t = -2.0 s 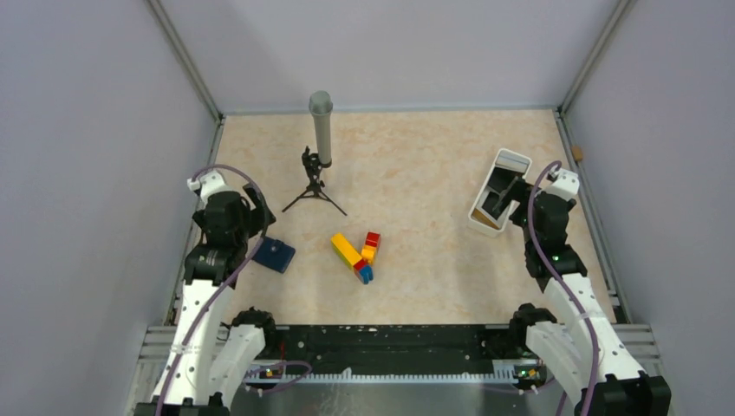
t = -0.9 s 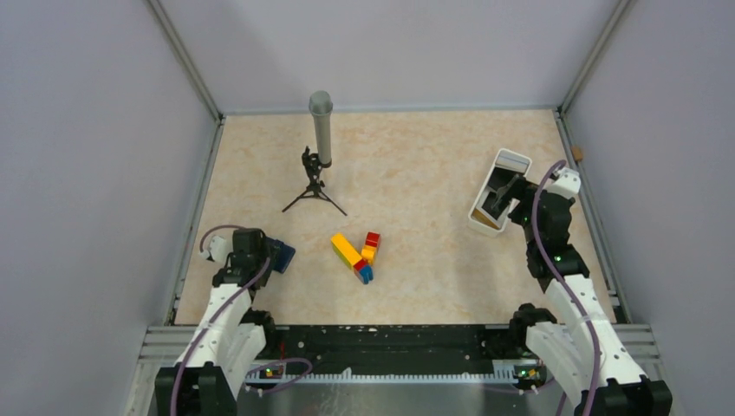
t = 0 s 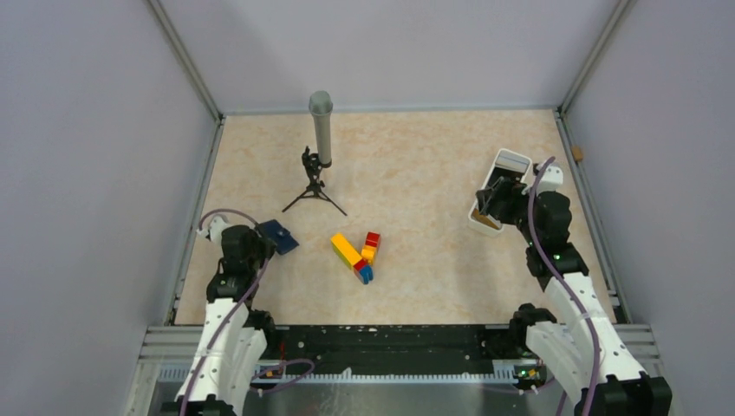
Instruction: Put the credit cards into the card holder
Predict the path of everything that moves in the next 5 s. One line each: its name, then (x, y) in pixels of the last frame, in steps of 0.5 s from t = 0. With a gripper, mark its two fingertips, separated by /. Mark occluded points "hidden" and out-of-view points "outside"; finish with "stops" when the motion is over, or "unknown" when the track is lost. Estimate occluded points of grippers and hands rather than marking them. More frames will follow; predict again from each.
navy card holder: (277, 238) (322, 229) (377, 242) (387, 240) (389, 239) (388, 242) (387, 247) (385, 247) (379, 244) (376, 239) (376, 233)
robot's left gripper: (270, 241)/(270, 241) (311, 228)/(311, 228) (366, 240)/(366, 240) (377, 208)/(391, 219) (380, 208)/(393, 224) (392, 225)/(392, 225) (388, 234)/(388, 234) (392, 236)/(392, 236) (389, 243)/(389, 243) (378, 220)/(378, 221) (376, 216)/(376, 217)
robot's right gripper: (479, 191)/(509, 197) (414, 218)/(427, 211) (391, 227)/(397, 218) (390, 227)/(390, 226) (394, 225)/(394, 224) (393, 229)/(395, 221) (402, 238)/(405, 223) (399, 261)/(398, 248) (390, 272)/(389, 261) (386, 289)/(384, 279) (381, 240)/(400, 229)

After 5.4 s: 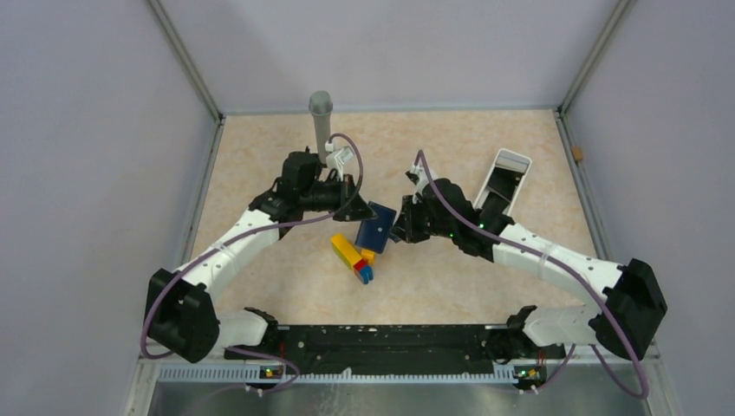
navy card holder: (376, 228) (415, 255) (421, 261) (421, 261) (421, 261) (420, 259) (421, 256) (448, 239) (436, 241) stops
robot's left gripper: (376, 215)/(377, 215) (387, 235)/(401, 234) (403, 247)/(422, 247) (404, 257)/(424, 255) (407, 264)/(417, 263) (409, 264)/(414, 263) (409, 263)/(418, 261) (410, 241)/(423, 241) (405, 236)/(421, 232) (410, 234)/(427, 229) (418, 234)/(422, 233)
robot's right gripper: (391, 230)/(392, 230) (419, 243)/(419, 243) (430, 260)/(441, 259) (433, 266)/(441, 266) (428, 264)/(436, 265) (425, 262)/(430, 263) (425, 260)/(425, 260) (446, 237)/(446, 237) (422, 245)/(424, 244) stops

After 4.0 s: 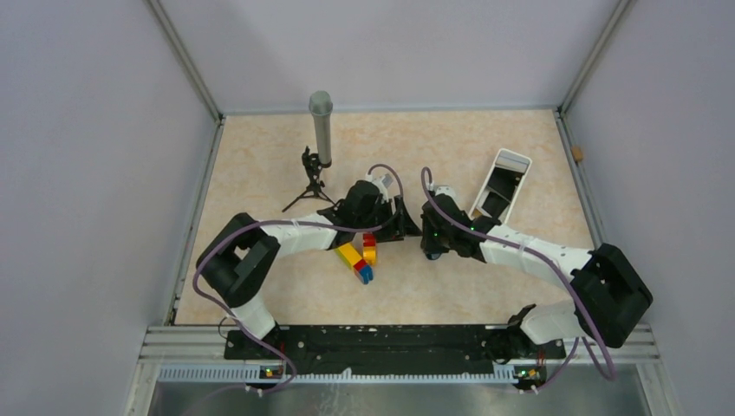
navy card holder: (435, 241) (433, 241) (431, 241) (428, 240) (429, 241) (431, 243) (432, 245) (430, 243) (426, 239) (422, 236) (408, 220)
robot's left gripper: (405, 237)/(421, 232) (411, 234)/(428, 228) (418, 234)/(421, 233) (417, 234)/(417, 234) (416, 235)/(416, 235) (403, 229)/(415, 227) (406, 227)/(418, 225) (410, 226)/(422, 224) (409, 225)/(418, 224) (405, 220)/(413, 220) (403, 213)/(418, 214)
robot's right gripper: (422, 244)/(424, 244) (420, 245)/(423, 245) (418, 244)/(426, 243) (428, 242)/(439, 241) (430, 244)/(440, 243) (451, 247)/(460, 248) (445, 249)/(457, 251) (438, 234)/(456, 233) (431, 222)/(447, 218) (426, 221)/(436, 215) (425, 220)/(425, 220)

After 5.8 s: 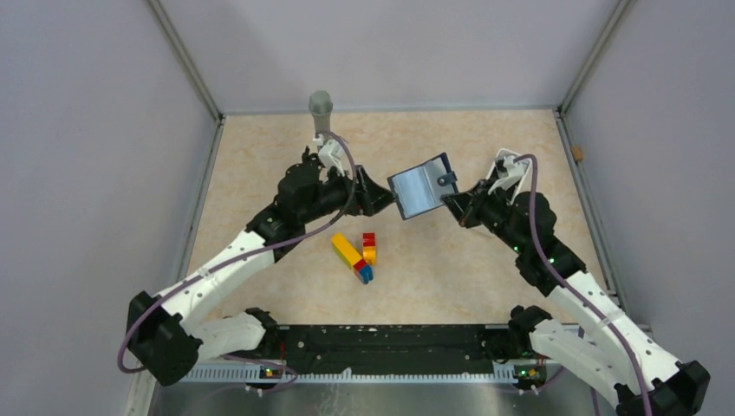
navy card holder: (423, 186) (415, 183) (410, 183) (407, 184) (405, 186) (402, 192) (404, 202) (413, 237) (416, 245) stops
robot's left gripper: (378, 193)/(397, 195) (378, 199)/(389, 202) (383, 199)/(386, 200) (386, 201)/(386, 202) (387, 200)/(389, 201) (393, 198)/(396, 198) (392, 206)/(393, 206) (402, 240)/(403, 240) (407, 249)/(407, 248) stops
robot's right gripper: (444, 195)/(444, 195) (436, 190)/(436, 190) (433, 191)/(433, 191) (427, 194)/(427, 194) (422, 197)/(422, 197) (418, 202)/(418, 202) (432, 209)/(442, 211) (441, 224)/(451, 226) (416, 243)/(427, 244) (425, 253)/(430, 253) (430, 249)/(437, 251)

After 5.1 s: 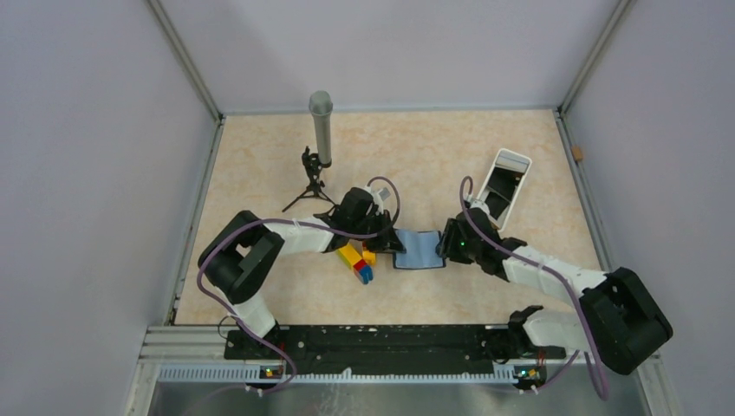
robot's right gripper: (436, 249)/(447, 251) (429, 238)/(434, 238) (419, 248)/(426, 248) (415, 251)/(418, 251) (415, 252)/(422, 252) (451, 198)/(476, 198) (479, 208)/(503, 206) (475, 215)/(494, 213) (475, 218)/(487, 216) (472, 215)/(482, 213) (473, 214)/(480, 213)

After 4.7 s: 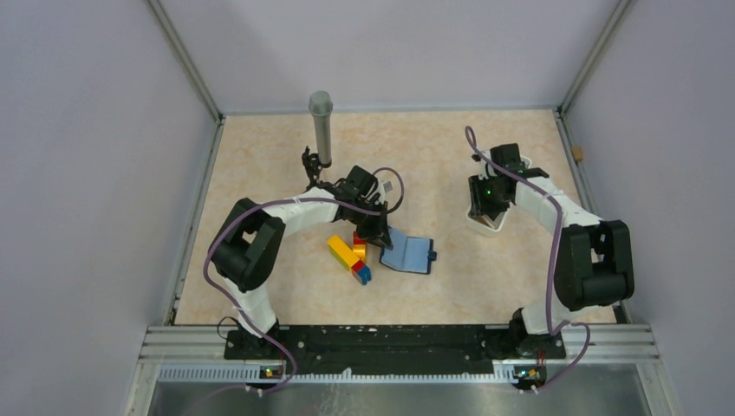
gold credit card: (486, 215) (483, 214) (482, 213) (481, 212) (480, 210) (485, 199) (457, 220) (429, 251) (429, 259) stops
robot's right gripper: (472, 214)/(481, 213) (474, 213)/(479, 212) (475, 213)/(478, 212) (473, 213)/(477, 212) (474, 212)/(476, 211) (483, 200)/(483, 200) (466, 192)/(466, 192) (428, 251)/(428, 251) stops

